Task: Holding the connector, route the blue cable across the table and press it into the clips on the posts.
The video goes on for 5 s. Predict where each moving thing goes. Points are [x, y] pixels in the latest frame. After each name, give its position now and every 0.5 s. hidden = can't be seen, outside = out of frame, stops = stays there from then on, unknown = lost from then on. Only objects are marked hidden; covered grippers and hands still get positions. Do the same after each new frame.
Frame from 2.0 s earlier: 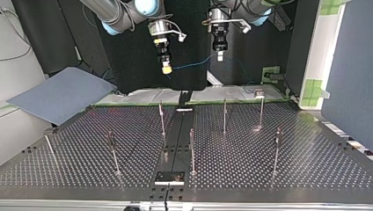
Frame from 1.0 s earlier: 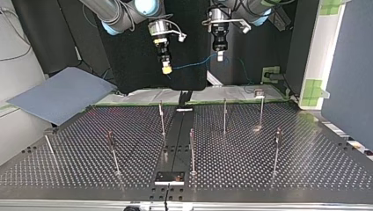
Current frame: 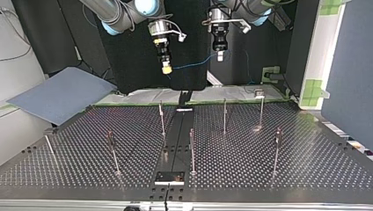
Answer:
robot's left gripper: [220, 60] [220, 60] [220, 60] [220, 60] [220, 60] [220, 60] [220, 60] [220, 60] [220, 59] [225, 50] [221, 50]
robot's right gripper: [168, 70] [168, 70] [168, 70] [168, 70] [168, 70] [168, 70] [168, 70] [168, 70] [168, 69] [170, 63] [171, 61]

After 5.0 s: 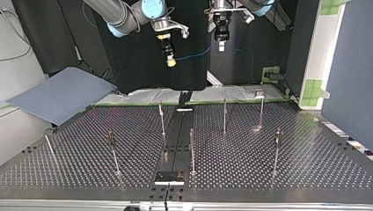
blue cable with connector: [215, 50] [220, 62] [228, 73] [235, 80] [243, 89] [247, 100] [252, 112] [256, 118] [258, 123] [260, 127] [261, 130]
robot's left gripper: [221, 50] [227, 60] [242, 70] [260, 79] [272, 92] [278, 103] [290, 114] [293, 126] [301, 136] [310, 144] [300, 149]
robot's right gripper: [171, 61] [178, 74] [186, 86] [195, 89] [202, 95] [205, 107] [210, 118] [215, 121] [221, 122] [222, 129] [220, 131]

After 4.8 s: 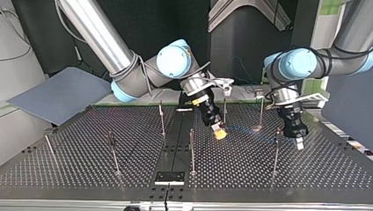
robot's left gripper: [301, 148] [301, 150] [302, 146] [298, 141] [297, 131] [291, 119] [278, 119] [268, 125] [265, 137] [261, 145] [261, 145]
robot's right gripper: [221, 131] [220, 131] [219, 130] [214, 131] [213, 131] [213, 131] [210, 132] stops

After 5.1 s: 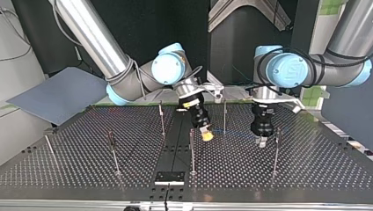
blue cable with connector: [254, 129] [254, 125] [254, 116] [251, 110] [248, 104] [247, 104] [247, 106] [247, 109] [248, 111] stops
robot's left gripper: [261, 145] [260, 136] [256, 122] [248, 108] [240, 92] [239, 100] [238, 102] [238, 106] [240, 111] [244, 124] [246, 124]
robot's right gripper: [208, 133] [208, 131] [205, 120] [202, 107] [199, 99] [200, 97] [197, 102] [195, 101] [188, 106] [184, 109] [184, 111]

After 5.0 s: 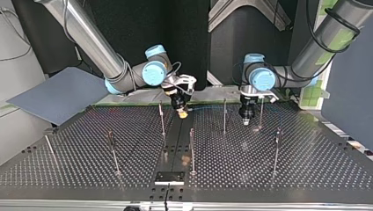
blue cable with connector: [248, 114] [249, 110] [250, 106] [250, 106] [249, 107] [247, 107] stops
robot's left gripper: [246, 124] [246, 114] [243, 106] [240, 98] [230, 89] [212, 88] [208, 95] [210, 103] [212, 109] [210, 113] [213, 109]
robot's right gripper: [184, 111] [180, 112] [179, 112] [179, 112] [177, 113] stops

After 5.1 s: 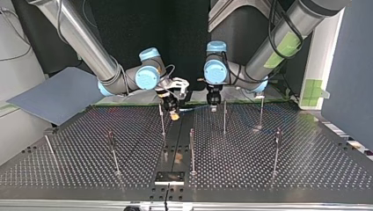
blue cable with connector: [246, 105] [245, 105] [247, 105] [246, 104] [240, 104] [237, 106] [238, 110] [239, 118] [239, 124] [237, 129] [236, 132]
robot's left gripper: [213, 109] [213, 109] [215, 110] [216, 105] [208, 105] [204, 109] [211, 117] [208, 128] [213, 137] [212, 141] [208, 148]
robot's right gripper: [176, 113] [176, 113] [174, 115] [167, 114] [160, 114] [154, 120] [145, 124] [151, 122] [150, 125] [146, 132] [141, 133]

